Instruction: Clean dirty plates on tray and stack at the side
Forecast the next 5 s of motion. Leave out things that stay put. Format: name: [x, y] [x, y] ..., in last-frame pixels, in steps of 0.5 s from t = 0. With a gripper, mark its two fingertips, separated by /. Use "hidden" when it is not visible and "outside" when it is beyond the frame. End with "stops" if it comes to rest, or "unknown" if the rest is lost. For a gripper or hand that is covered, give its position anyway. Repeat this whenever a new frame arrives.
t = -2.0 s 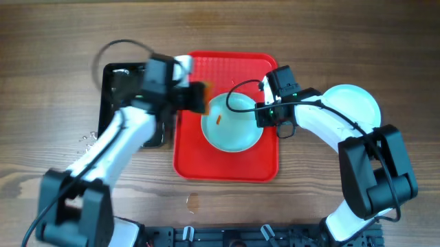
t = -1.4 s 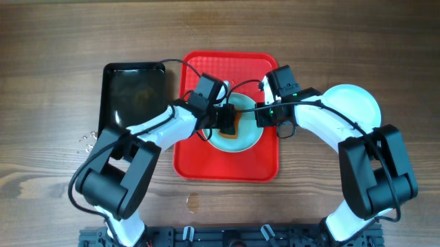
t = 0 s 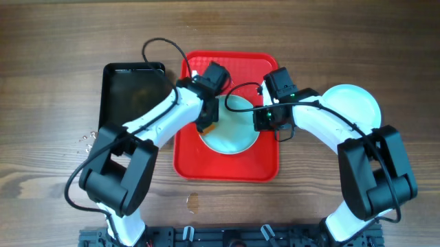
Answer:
light blue plate: [230, 124] [235, 126] [235, 114] [237, 102] [240, 101] [239, 103] [238, 102] [236, 100] [233, 101] [230, 103] [256, 103]
orange and green sponge: [208, 120] [154, 107] [140, 116] [137, 125] stops
robot's left gripper: [200, 114]/[200, 114] [150, 97]/[150, 97] [134, 115]/[135, 114] [120, 123]/[151, 114] stops
robot's right gripper: [259, 124]/[259, 124] [265, 123]/[265, 123] [267, 104]/[267, 104] [262, 98]/[262, 98] [265, 96]/[265, 96] [256, 98]/[256, 98] [256, 96]/[256, 96] [253, 93]/[254, 93] [251, 94]/[251, 94] [249, 96]/[249, 96] [282, 103]/[283, 103]

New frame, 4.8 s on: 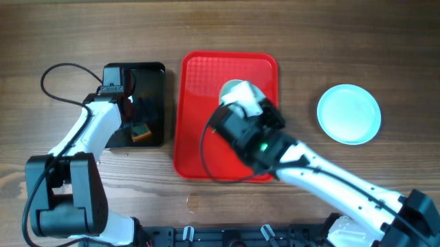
light blue plate: [244, 104] [282, 102] [349, 107] [348, 114] stops
robot's right gripper: [268, 101]/[269, 101] [317, 101]/[317, 101] [381, 128]/[381, 128] [366, 115]/[374, 125] [300, 105]/[313, 105] [266, 117]/[293, 112] [308, 123]/[349, 105] [311, 127]/[352, 118] [306, 125]/[344, 118] [300, 130]/[336, 124] [300, 130]/[336, 124]

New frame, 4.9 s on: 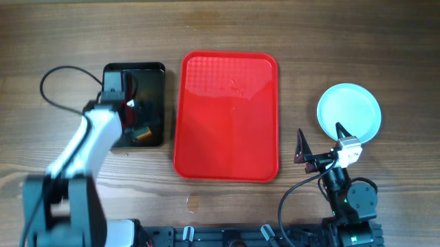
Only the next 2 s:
robot's left gripper: [122, 125]/[153, 116] [106, 117]/[143, 109] [97, 125]/[135, 120] [110, 133]/[144, 128] [110, 133]/[144, 128]

